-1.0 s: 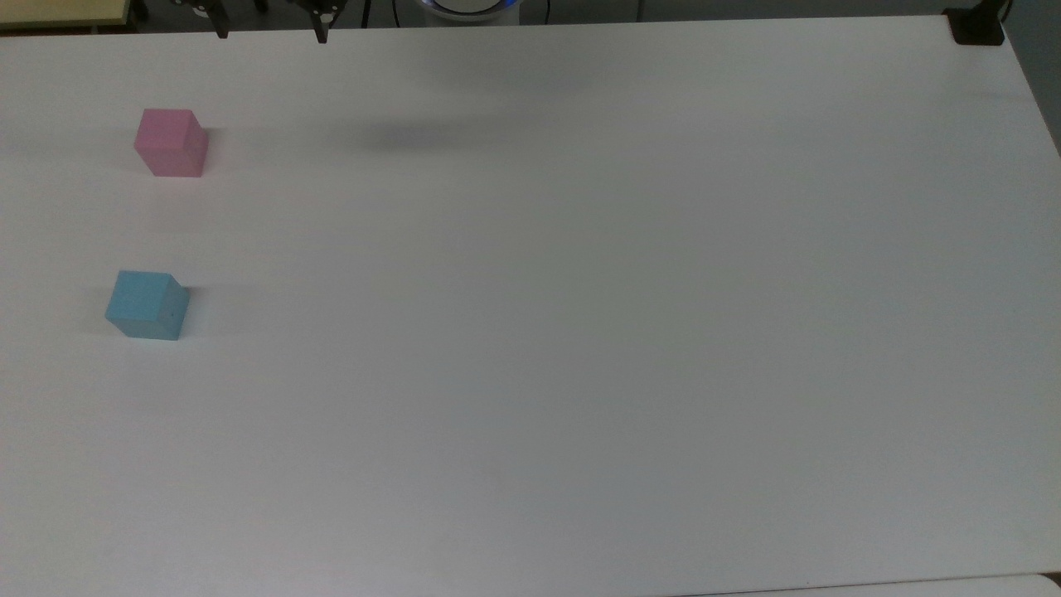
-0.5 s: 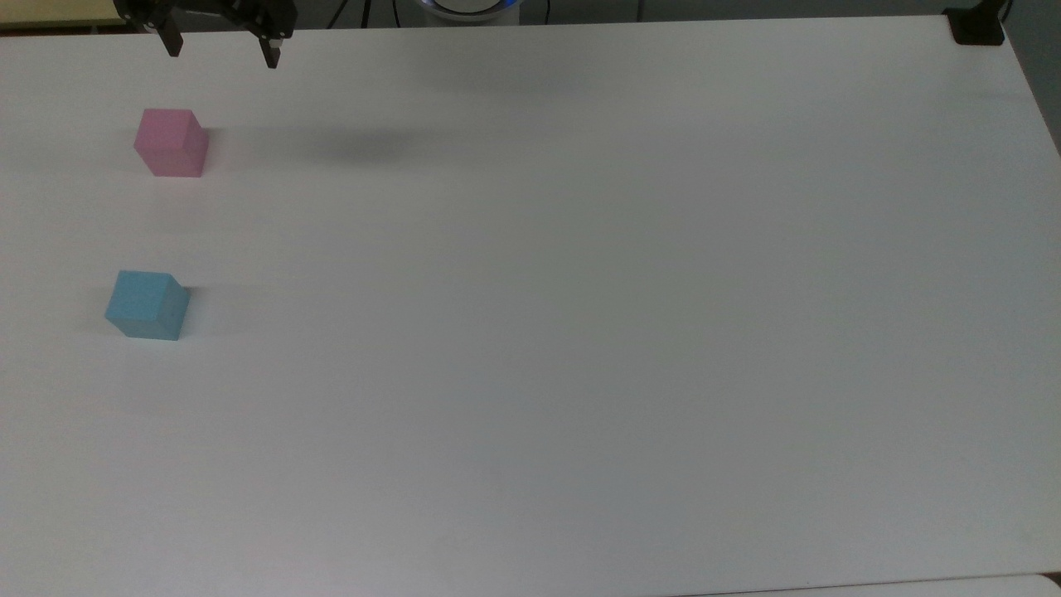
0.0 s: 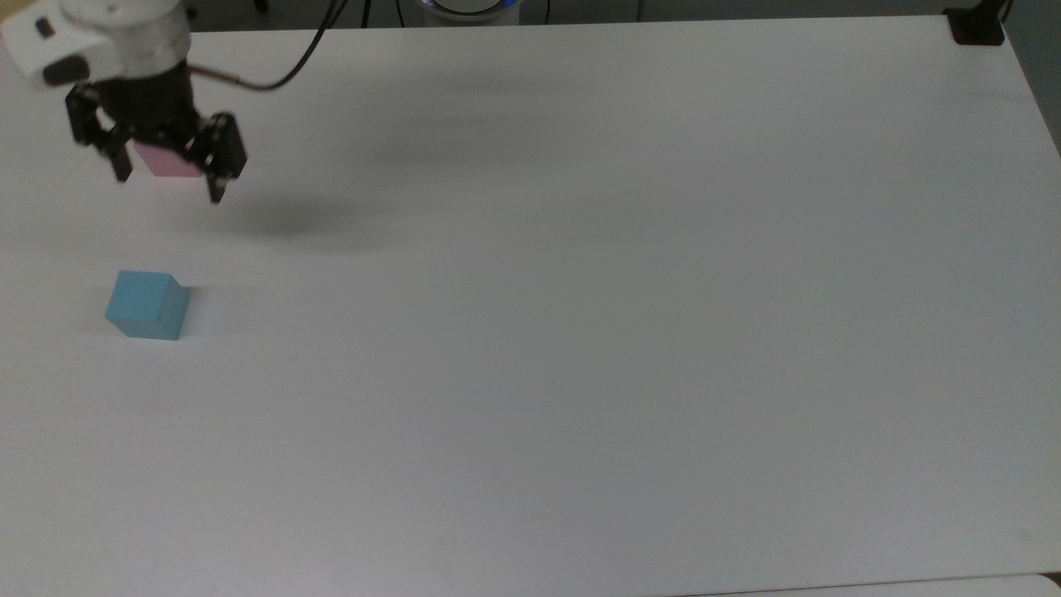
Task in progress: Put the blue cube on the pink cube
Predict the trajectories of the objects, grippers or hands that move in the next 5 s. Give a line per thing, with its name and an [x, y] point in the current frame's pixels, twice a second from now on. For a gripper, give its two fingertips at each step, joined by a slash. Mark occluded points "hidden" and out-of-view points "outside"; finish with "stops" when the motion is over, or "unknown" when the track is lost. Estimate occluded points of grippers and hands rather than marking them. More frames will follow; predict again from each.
blue cube: [148, 305] [148, 305] [148, 305] [136, 289] [122, 184] [134, 114] [137, 111] [137, 117] [141, 115] [152, 117] [157, 119]
gripper: [130, 175]/[215, 195] [99, 253]/[177, 274] [96, 285]/[172, 307] [111, 304]/[154, 318] [73, 153]/[121, 161] [114, 114]/[159, 118] [101, 107]/[147, 113] [110, 116]/[155, 121] [114, 117]/[159, 122] [102, 102]/[173, 109] [99, 98]/[177, 105]

